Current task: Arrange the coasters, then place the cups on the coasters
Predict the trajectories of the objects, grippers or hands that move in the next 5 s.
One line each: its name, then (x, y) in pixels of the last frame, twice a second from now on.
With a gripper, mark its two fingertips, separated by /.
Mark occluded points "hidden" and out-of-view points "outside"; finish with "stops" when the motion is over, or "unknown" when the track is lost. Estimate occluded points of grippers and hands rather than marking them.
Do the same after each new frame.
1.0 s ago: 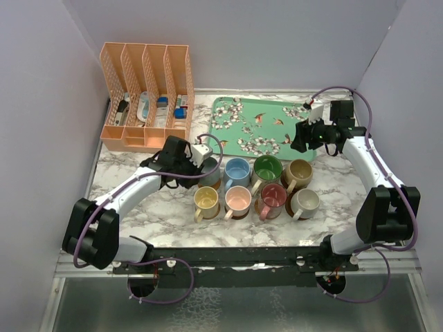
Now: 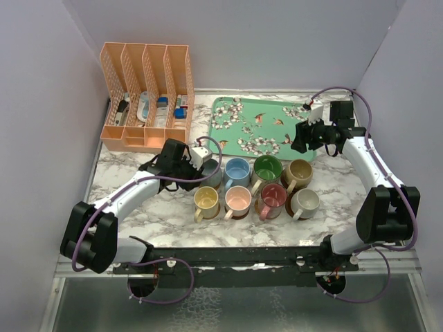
robot's left gripper: (197, 181)/(199, 184) (197, 182)/(199, 185) (198, 182)/(200, 185) (198, 182)/(200, 185) (197, 182)/(200, 185) (196, 181)/(200, 185) (196, 178)/(202, 185) (191, 172)/(199, 181) (167, 141)/(183, 151) (147, 113)/(174, 121) (139, 120)/(166, 126)
robot's right gripper: (292, 146)/(303, 141) (292, 146)/(303, 141) (292, 146)/(303, 141) (292, 146)/(303, 141) (292, 146)/(303, 141) (292, 146)/(303, 141) (292, 146)/(303, 141) (293, 146)/(304, 141) (301, 135)/(318, 126) (305, 137)/(329, 129) (310, 126)/(338, 118)

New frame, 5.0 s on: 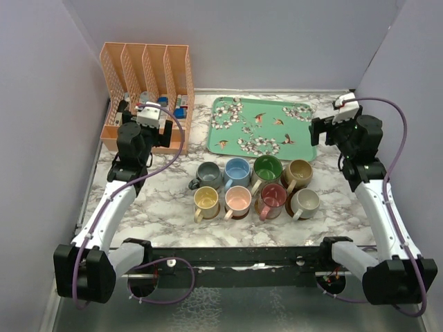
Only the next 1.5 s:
robot's right gripper: (310, 126)/(338, 118) (315, 127)/(344, 117) (318, 128)/(348, 118) (318, 128)/(348, 119)

